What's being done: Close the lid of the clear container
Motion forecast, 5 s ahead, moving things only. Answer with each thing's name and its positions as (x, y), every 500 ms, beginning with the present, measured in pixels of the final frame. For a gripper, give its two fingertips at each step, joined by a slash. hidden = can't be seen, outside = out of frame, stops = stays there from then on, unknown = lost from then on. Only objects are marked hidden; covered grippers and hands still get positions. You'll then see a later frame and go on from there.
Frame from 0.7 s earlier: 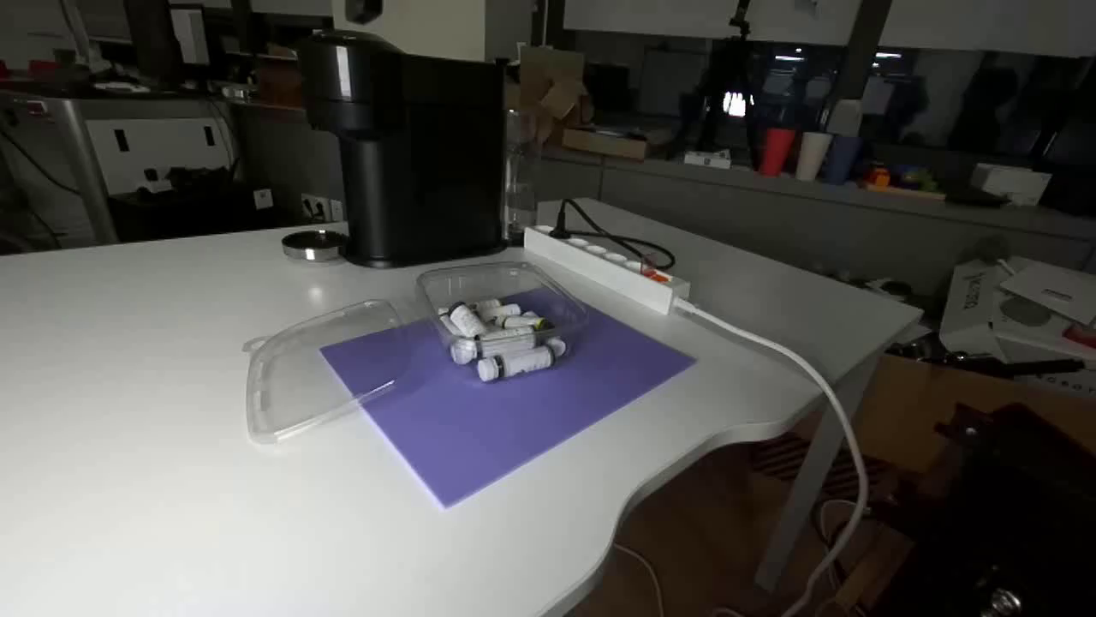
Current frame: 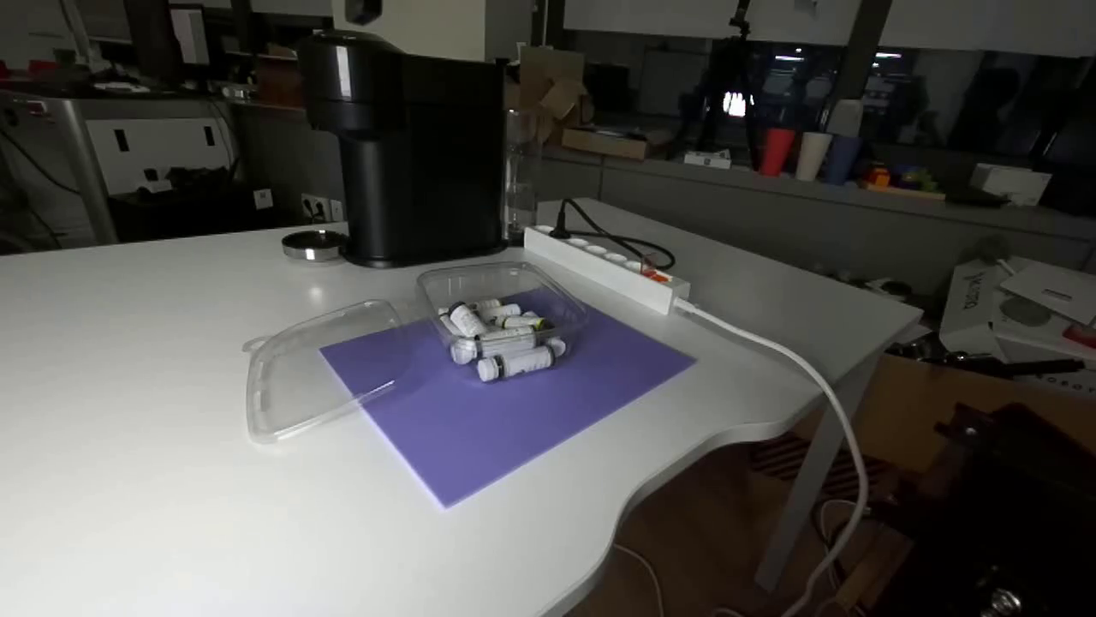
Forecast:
black robot gripper: outside outside (382, 146)/(481, 89) (390, 181)/(475, 122) (426, 263)/(464, 195) (451, 294)/(454, 221) (447, 327)/(430, 253) (419, 363)/(401, 287) (398, 396)/(380, 316) (380, 415)/(364, 331) (355, 400)/(346, 322)

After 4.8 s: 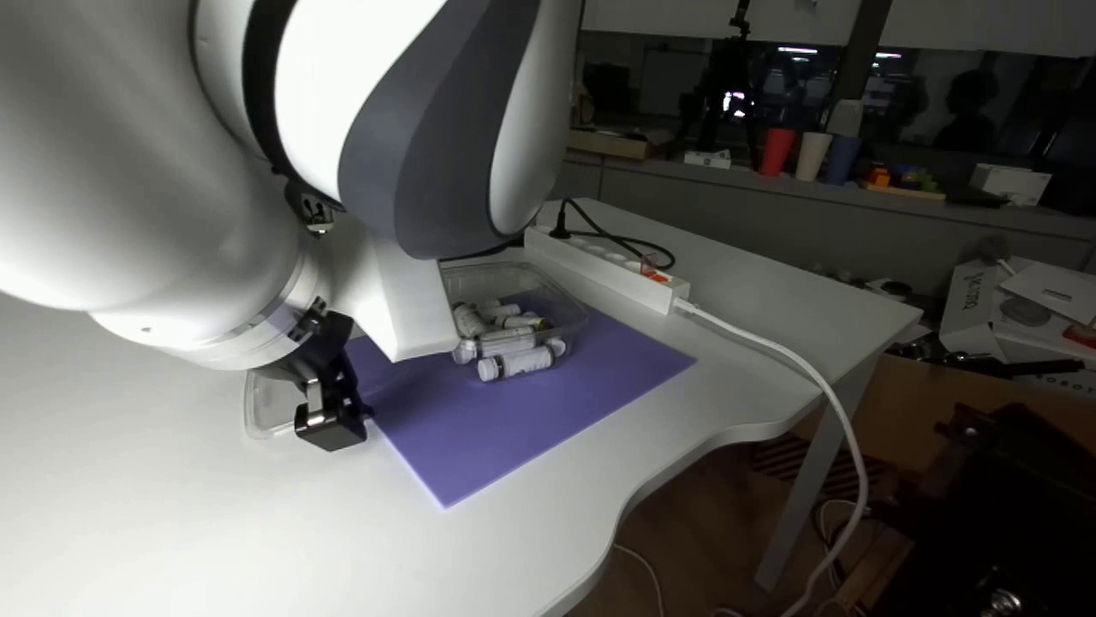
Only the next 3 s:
clear plastic container lid: (322, 363) (326, 334) (331, 305) (348, 270) (394, 238) (447, 237) (491, 295)
black robot gripper: (361, 416)/(349, 334) (347, 375)/(340, 303) (332, 334)/(331, 271) (332, 288)/(339, 233) (365, 245)/(384, 199) (438, 204)/(484, 179) (533, 225)/(605, 166)

